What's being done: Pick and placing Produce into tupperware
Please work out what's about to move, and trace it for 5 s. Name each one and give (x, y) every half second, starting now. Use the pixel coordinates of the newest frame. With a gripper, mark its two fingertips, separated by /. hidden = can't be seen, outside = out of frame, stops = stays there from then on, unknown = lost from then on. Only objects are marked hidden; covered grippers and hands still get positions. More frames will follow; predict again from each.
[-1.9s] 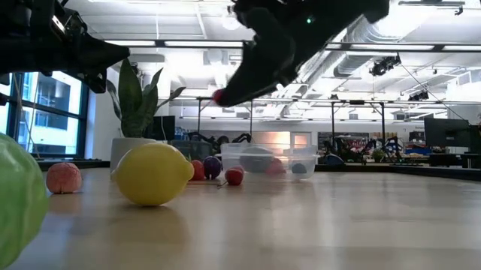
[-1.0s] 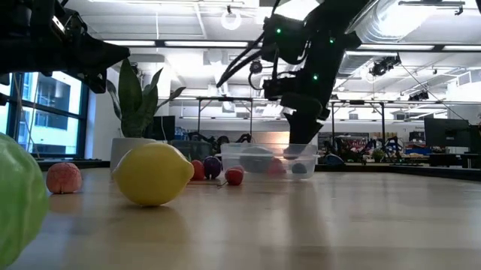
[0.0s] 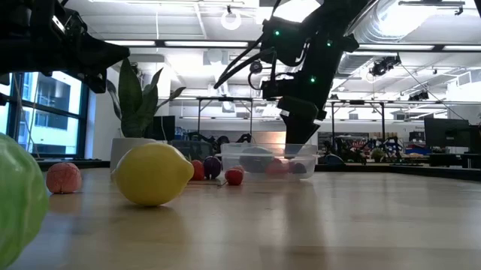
red cherry with stem: (234, 177) (234, 177) (234, 177) (234, 177) (234, 177) (232, 177) (233, 167) hidden hidden (280, 150) (279, 155)
robot's right gripper: (286, 158)/(290, 156) (245, 108)/(252, 108) (226, 168)/(239, 166) (224, 176)/(238, 175) (222, 178)/(236, 177) (224, 179)/(233, 179) (227, 158)/(236, 158) (256, 88)/(263, 89) (279, 137)/(283, 138) (277, 153)/(280, 152) (276, 161)/(279, 160)

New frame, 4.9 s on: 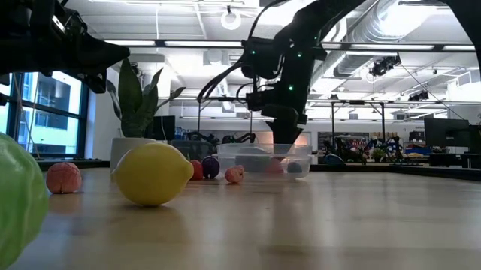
robot's right gripper: (276, 161)/(279, 160) (276, 157)/(279, 155) (247, 100)/(255, 103) (235, 144)/(249, 146) (224, 164)/(242, 167) (219, 171)/(236, 173) (220, 179)/(235, 179) (223, 179)/(232, 179) (231, 116)/(238, 117) (279, 107)/(283, 107) (281, 150)/(283, 150)

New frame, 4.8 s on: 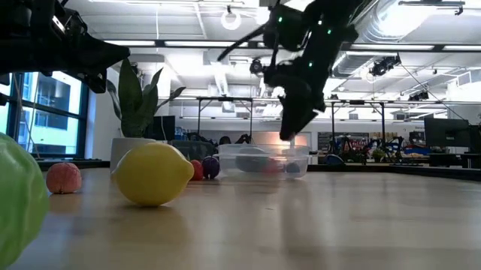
yellow lemon: (153, 175) (153, 175) (153, 175) (153, 175) (153, 175) (153, 175) (153, 175) (153, 175) (155, 175) (163, 173) (150, 175)
robot's right gripper: (282, 140)/(285, 140) (281, 160)/(284, 160) (278, 160)/(282, 159) (266, 96)/(269, 99) (227, 50)/(228, 64) (168, 73)/(173, 86) (137, 93)/(163, 116) (132, 133)/(165, 149) (122, 166)/(161, 174) (131, 189)/(165, 183) (144, 193)/(167, 186)

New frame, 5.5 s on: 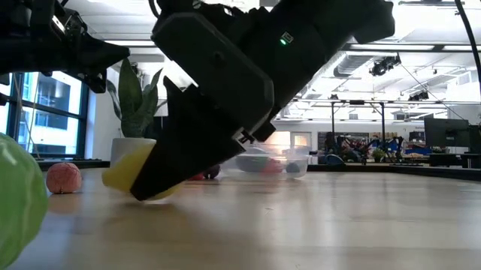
yellow lemon: (144, 173) (148, 97) (210, 94) (250, 119) (247, 139) (248, 148) (248, 155) (248, 159) (247, 164) stops
robot's right gripper: (141, 190)/(162, 183) (141, 108)/(159, 111) (205, 70)/(212, 72) (248, 124)/(253, 126) (248, 145)/(252, 146) (250, 158)/(252, 157) (249, 158)/(252, 157) (250, 132)/(253, 132) (239, 20)/(227, 46) (232, 48)/(213, 71) (273, 16)/(262, 30)

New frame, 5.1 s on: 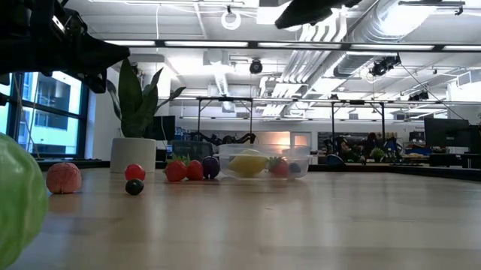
yellow lemon: (247, 164) (247, 164) (247, 164) (249, 164) (251, 164) (257, 164) (264, 164) stops
clear plastic container: (265, 161) (265, 161) (265, 161) (267, 161) (270, 162) (277, 162) (284, 162) stops
dark avocado: (244, 160) (244, 160) (244, 160) (247, 160) (251, 160) (260, 160) (267, 160) stops
red strawberry: (279, 167) (279, 167) (279, 167) (281, 167) (283, 168) (289, 168) (296, 168) stops
dark blueberry: (294, 169) (294, 169) (294, 169) (296, 169) (299, 169) (306, 169) (313, 170) stops
robot's right gripper: (283, 18)/(276, 26) (314, 61)/(312, 64) (318, 70)/(317, 74) (287, 113)/(288, 115) (285, 150)/(285, 150) (310, 158)/(309, 158) (314, 152)/(313, 151) (306, 80)/(305, 82) (346, 54)/(344, 56) stops

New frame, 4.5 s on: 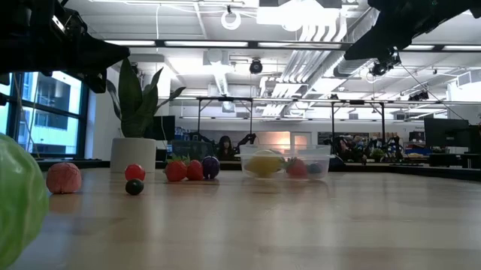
robot's left gripper: (130, 42)/(130, 42) (130, 42)/(130, 42) (133, 47)/(133, 47) outside (99, 33)/(99, 33) (88, 12)/(88, 12) (68, 20)/(68, 20) outside outside outside outside

